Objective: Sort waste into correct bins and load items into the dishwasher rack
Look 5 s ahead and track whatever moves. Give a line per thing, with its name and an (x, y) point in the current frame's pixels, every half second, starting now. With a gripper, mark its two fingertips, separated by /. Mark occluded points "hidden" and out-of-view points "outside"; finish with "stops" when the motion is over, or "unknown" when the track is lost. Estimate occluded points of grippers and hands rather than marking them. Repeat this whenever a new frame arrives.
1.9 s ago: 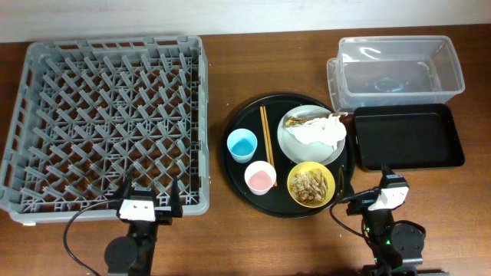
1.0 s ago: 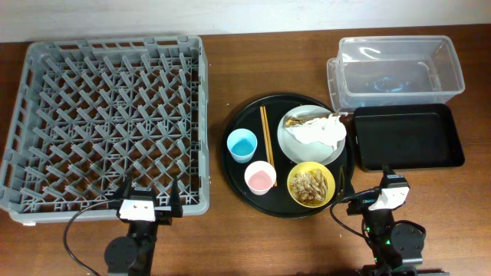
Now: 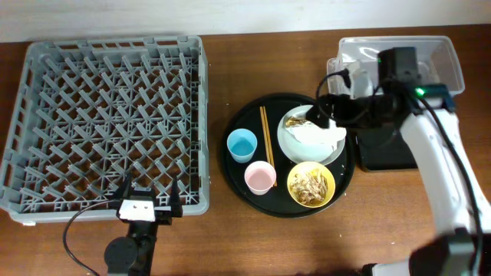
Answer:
crumpled white napkin: (317, 131) (316, 132) (315, 132) (337, 113) (364, 87) (376, 77) (377, 76) (377, 76) hidden (377, 76) (377, 76)
brown and gold wrapper: (316, 118) hidden hidden hidden (321, 113) (321, 113) (321, 113) hidden (371, 69) (378, 70) hidden
robot's right gripper: (304, 115)/(333, 120) (309, 116)/(337, 138) (318, 134)/(319, 135) (332, 71)/(332, 71) (376, 51)/(407, 69) (312, 93)/(331, 102) (306, 113)/(324, 123) (313, 122)/(314, 122) (385, 55)/(386, 55) (356, 63)/(389, 81) (324, 123)/(359, 130)

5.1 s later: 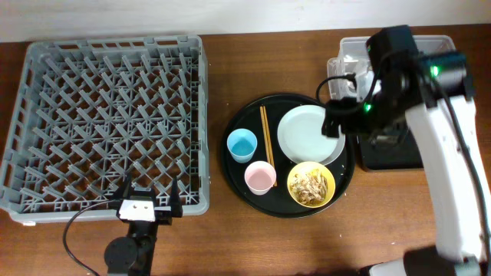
yellow bowl: (311, 185) (311, 185) (309, 184) (308, 184) (308, 184) (315, 185) (321, 165) (344, 132) (385, 109) (410, 103) (412, 109)
robot's right gripper: (324, 133)/(364, 136) (316, 175)/(336, 177) (291, 177)/(307, 180) (285, 165)/(301, 169) (284, 177)/(292, 179) (293, 184)/(293, 184) (297, 162)/(297, 162) (322, 128)/(322, 128) (384, 94)/(384, 94) (411, 102)/(411, 102) (417, 110)/(417, 110)

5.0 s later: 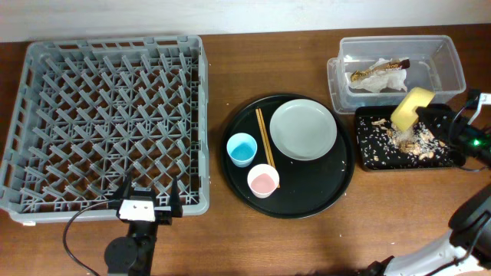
yellow bowl: (412, 109) (407, 116) (387, 120) (344, 146) (331, 160) (318, 174) (308, 185) stops
pink cup: (263, 181) (263, 181) (263, 181) (263, 181) (263, 181) (263, 181) (262, 181) (261, 177) (257, 159) (259, 150) (257, 145)
robot's left gripper: (132, 175)/(174, 177) (132, 175)/(174, 177) (132, 175)/(174, 177) (132, 175)/(174, 177) (132, 175)/(174, 177) (132, 175)/(174, 177) (132, 175)/(174, 177) (132, 175)/(174, 177) (137, 163)/(179, 169) (180, 129)/(210, 125) (229, 119)/(233, 123)
robot's right gripper: (417, 110)/(417, 110) (419, 111)/(419, 111) (402, 112)/(402, 112) (353, 140)/(353, 140) (308, 170)/(308, 170) (291, 177)/(303, 177) (267, 177)/(276, 176) (281, 175)/(281, 175) (277, 153)/(278, 153) (278, 143)/(278, 143) (282, 132)/(282, 132)

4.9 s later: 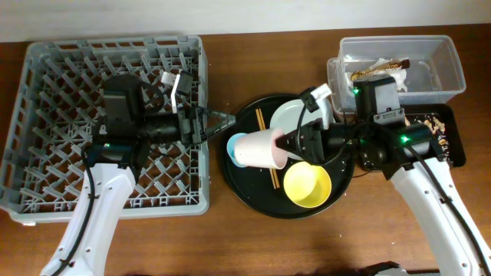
pink cup: (261, 149) (239, 130) (228, 121) (224, 118) (218, 119) (204, 137) (191, 155) (180, 169) stops
blue cup: (242, 150) (242, 150) (242, 150) (242, 150) (242, 150) (242, 150) (242, 150) (242, 150) (242, 147) (248, 135) (260, 113)
robot's left gripper: (225, 119)/(233, 119) (229, 121)/(232, 124) (231, 123)/(232, 128) (231, 122)/(232, 126) (217, 110)/(222, 113) (152, 150)/(177, 146) (164, 160)/(188, 159) (164, 130)/(196, 127) (159, 121)/(193, 118) (175, 118)/(213, 114) (235, 113)/(248, 123)
robot's right gripper: (278, 143)/(278, 143) (262, 107)/(262, 107) (244, 113)/(244, 113) (237, 119)/(237, 118) (265, 106)/(271, 101) (285, 109)/(303, 111) (287, 113)/(307, 116) (259, 132)/(279, 131) (253, 150)/(267, 150) (268, 127)/(268, 127) (274, 112)/(274, 112)

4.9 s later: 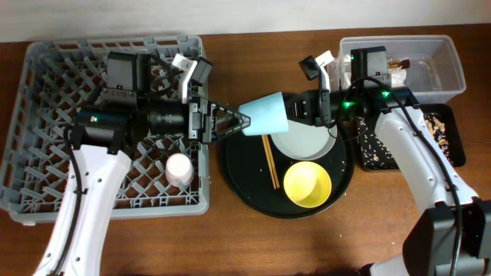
blue cup: (264, 114) (245, 110) (230, 107) (228, 107) (227, 106) hidden hidden hidden hidden (183, 126) hidden
robot's left gripper: (233, 113)/(248, 119) (234, 111)/(248, 127) (236, 108)/(246, 124) (235, 108)/(245, 123) (232, 106)/(239, 118) (204, 109)/(223, 115) (152, 122)/(178, 121) (171, 128)/(196, 128) (166, 105)/(204, 105) (167, 115)/(214, 121) (215, 139)/(253, 141)
robot's right gripper: (275, 112)/(275, 111) (268, 103)/(268, 103) (241, 101)/(241, 101) (238, 104)/(238, 104) (237, 105)/(237, 104) (264, 93)/(272, 96) (273, 110)/(296, 117) (276, 115)/(300, 122) (283, 124)/(307, 128) (327, 156)/(362, 162) (331, 171)/(347, 176)

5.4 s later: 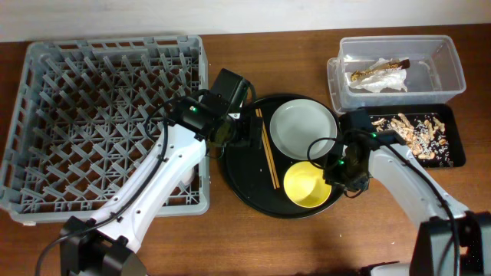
yellow bowl: (308, 185) (304, 184) (298, 183) (298, 183) (298, 183) (298, 183) (297, 183) (296, 184) (245, 145) (183, 96) (160, 75)
robot's left gripper: (220, 133)/(257, 135) (221, 131)/(258, 133) (220, 131)/(258, 133) (221, 124)/(259, 126) (234, 150)/(271, 155) (258, 170)/(288, 175) (268, 181)/(281, 182) (275, 182)/(275, 182) (197, 94)/(197, 94) (148, 79)/(148, 79) (155, 81)/(155, 81)
robot's right gripper: (327, 181)/(337, 184) (318, 181)/(328, 184) (311, 174)/(321, 176) (312, 152)/(322, 154) (314, 154)/(330, 157) (340, 148)/(358, 155) (342, 150)/(361, 157) stops

